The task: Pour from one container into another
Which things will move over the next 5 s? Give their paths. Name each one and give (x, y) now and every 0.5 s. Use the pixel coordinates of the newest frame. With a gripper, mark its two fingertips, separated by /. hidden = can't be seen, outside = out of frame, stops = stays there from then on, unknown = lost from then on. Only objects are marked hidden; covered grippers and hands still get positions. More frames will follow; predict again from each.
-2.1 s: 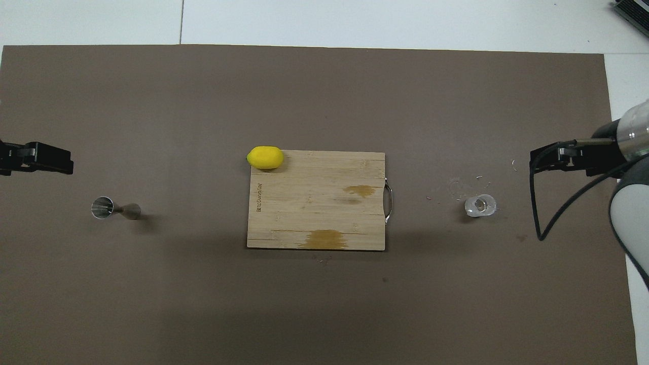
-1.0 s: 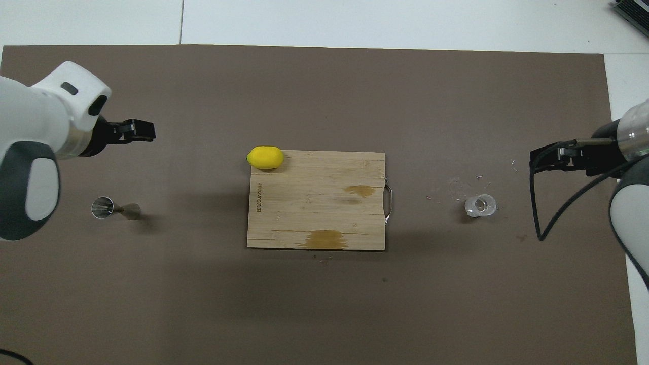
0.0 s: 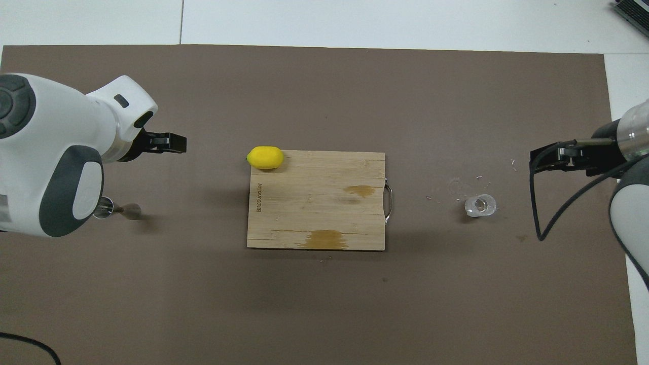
robot's left gripper: (177, 146)/(133, 146) (167, 161)/(122, 162) (84, 166)/(58, 153) (55, 201)/(49, 181) (52, 212)/(56, 186) (61, 230)/(64, 197) (84, 232)/(88, 196) (97, 231)/(101, 194) (98, 231)/(101, 192) (102, 220)/(103, 191) (108, 215)/(107, 188)

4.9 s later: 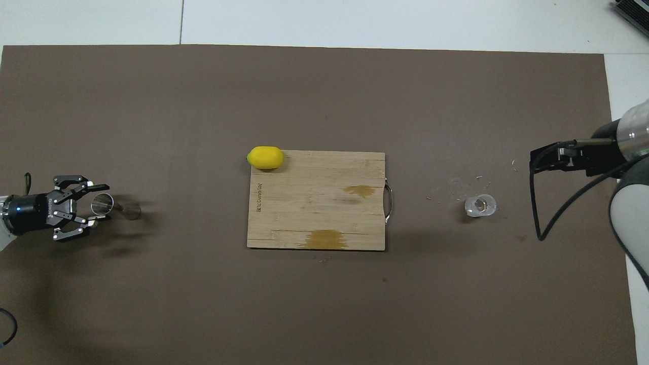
metal jigger: (116, 207) (116, 207) (116, 207) (115, 207) (131, 202) (169, 194) (199, 199) (245, 205) (326, 202) (347, 187) (355, 190)
robot's left gripper: (107, 216)/(106, 188) (107, 215)/(107, 188) (107, 215)/(106, 189) (106, 214)/(106, 190) (109, 212)/(109, 190) (162, 203)/(166, 181) (202, 209)/(208, 187) (246, 218)/(253, 195) (327, 208)/(328, 186) (351, 194)/(346, 172) (361, 197)/(355, 176)

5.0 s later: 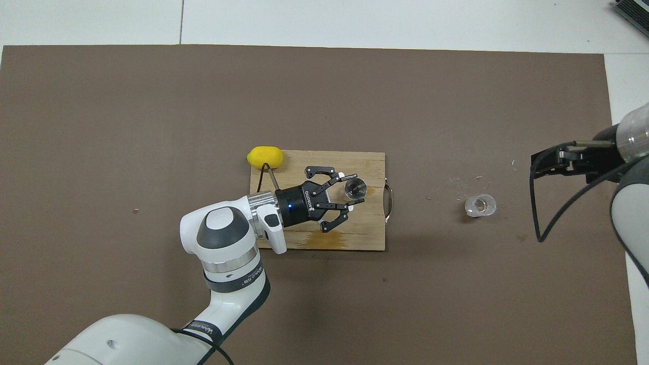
small clear glass: (481, 206) (481, 206) (481, 206) (481, 206) (481, 206) (481, 206) (481, 206) (481, 205) (474, 196) (432, 182) (399, 179)
robot's left gripper: (361, 197)/(355, 176) (362, 197)/(355, 177) (353, 200)/(342, 168) (320, 204)/(309, 168) (280, 211)/(273, 173) (194, 219)/(194, 180) (94, 221)/(102, 178) (29, 205)/(39, 157) (37, 157)/(47, 105) (27, 148)/(20, 93) (49, 168)/(16, 129)
robot's right gripper: (587, 179)/(534, 170) (573, 198)/(538, 162) (532, 203)/(515, 165) (515, 211)/(502, 174) (505, 220)/(493, 185) (492, 223)/(482, 189) (485, 224)/(475, 190) (480, 215)/(475, 197) (474, 207)/(470, 187) (426, 197)/(424, 177) (400, 186)/(398, 165)

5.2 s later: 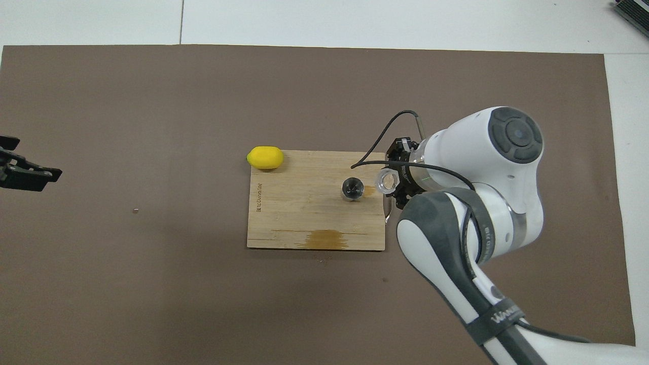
small clear glass: (388, 181) (376, 190) (372, 186) hidden hidden (379, 173) (376, 176) hidden hidden (408, 175) (447, 181)
robot's left gripper: (54, 172)/(14, 143) (55, 191)/(7, 180) (57, 187)/(5, 188) (54, 177)/(0, 182) (74, 167)/(18, 168) (77, 174)/(23, 179) stops
robot's right gripper: (391, 192)/(387, 170) (387, 199)/(379, 178) (388, 191)/(378, 170) (383, 186)/(373, 166) (381, 183)/(369, 165) (384, 184)/(369, 167) (380, 187)/(367, 170) (380, 188)/(368, 169) (383, 189)/(375, 168) (415, 181)/(412, 160) (457, 197)/(453, 177)

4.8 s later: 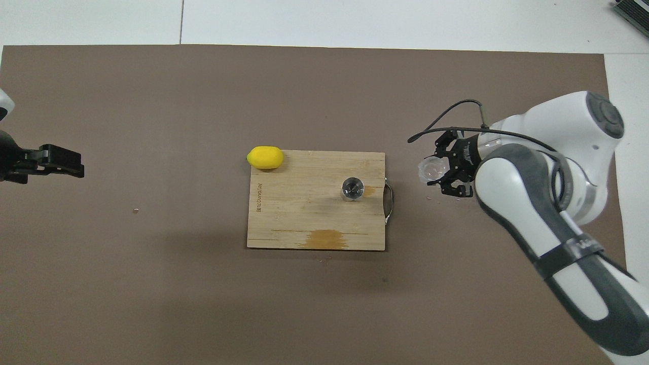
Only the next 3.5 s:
small clear glass: (433, 170) (465, 194) (470, 201) stops
robot's right gripper: (449, 188)/(446, 168) (464, 204)/(459, 185) (471, 211)/(465, 192) (491, 214)/(483, 179) (498, 222)/(474, 191) (534, 199)/(494, 189) (588, 156)/(537, 151) (598, 161)/(544, 156)

